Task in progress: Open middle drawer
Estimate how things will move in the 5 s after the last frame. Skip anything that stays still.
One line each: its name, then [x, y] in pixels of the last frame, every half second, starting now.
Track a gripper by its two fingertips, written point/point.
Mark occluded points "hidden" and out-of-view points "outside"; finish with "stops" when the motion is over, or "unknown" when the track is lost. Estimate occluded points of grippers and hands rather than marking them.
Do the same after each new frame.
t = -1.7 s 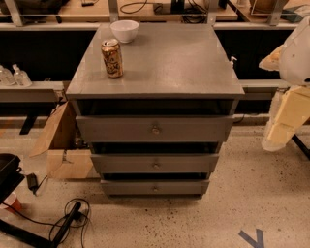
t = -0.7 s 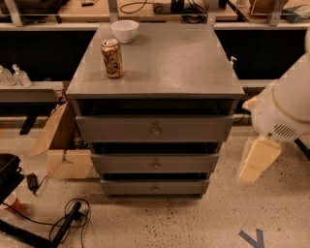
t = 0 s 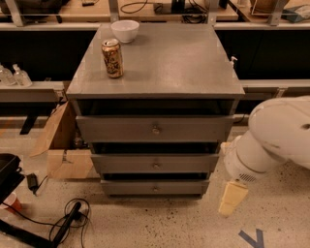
robot gripper: [224, 214]/[222, 145] [218, 218]/[214, 154] [213, 215]/[209, 157] [210, 207]/[206, 155] [206, 200]/[202, 152] [204, 195]/[199, 151] [204, 194]/[198, 151] [204, 194]/[198, 151] [204, 192]/[198, 153] [203, 188]/[198, 156] [201, 184]/[198, 157]

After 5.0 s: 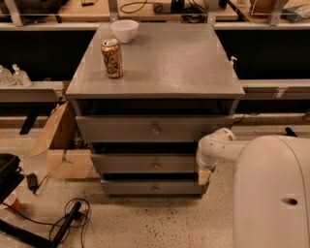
gray drawer with round knob: [155, 159] [155, 160] [155, 162] [155, 164] stops
robot gripper: [201, 184]/[198, 157] [200, 176]/[197, 158] [198, 168]/[196, 159] [199, 172]/[197, 164] [199, 173]/[198, 165] [202, 175]/[200, 167] [206, 181]/[204, 171] [206, 182]/[204, 171] [207, 188]/[203, 164] [207, 196]/[202, 156] [204, 199]/[198, 155]

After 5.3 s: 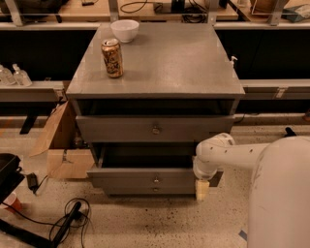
robot gripper: [200, 200]/[194, 157] [200, 199]/[194, 160] [198, 193]/[194, 167] [197, 187]/[195, 171] [197, 184]/[196, 173] [197, 184]/[196, 173] [197, 184]/[196, 173] [197, 184]/[196, 173] [197, 184]/[196, 173] [197, 187]/[196, 172] [199, 195]/[196, 169]

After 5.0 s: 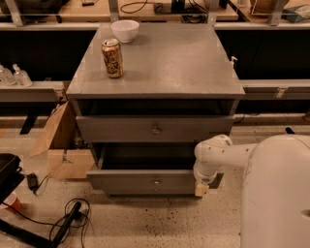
robot gripper: [199, 195]/[196, 169] [201, 202]/[197, 162] [200, 197]/[195, 153] [199, 197]/[195, 158] [199, 199]/[196, 170] [199, 189]/[197, 177] [199, 187]/[197, 177] [199, 187]/[197, 177] [199, 187]/[197, 177] [199, 189]/[197, 177] [199, 193]/[197, 174]

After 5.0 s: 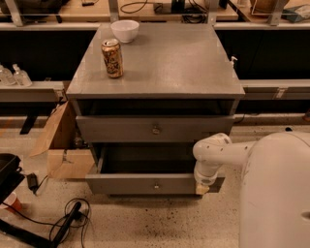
robot gripper: [199, 193]/[197, 174] [202, 204]/[198, 166] [204, 199]/[199, 155] [206, 180]/[203, 155] [206, 165]/[204, 159] [199, 165]/[198, 160] [193, 168]/[192, 164] [190, 171]/[189, 167] [189, 174]/[188, 170] [191, 179]/[189, 174] [191, 183]/[190, 178]

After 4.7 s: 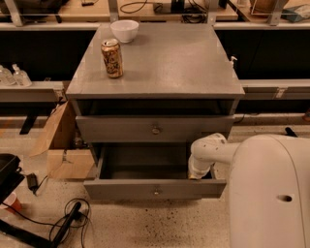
gray drawer with round knob: [155, 172] [155, 175] [155, 178] [155, 181] [155, 184] [155, 185] [155, 185] [155, 185] [155, 185] [155, 188] [155, 188]
robot gripper: [191, 180]/[190, 175] [191, 185]/[190, 180] [191, 190]/[190, 184] [191, 196]/[190, 189] [190, 201]/[189, 194] [191, 203]/[190, 195] [191, 203]/[190, 196] [190, 203]/[189, 195] [191, 203]/[188, 194] [192, 209]/[189, 182] [191, 209]/[189, 185]

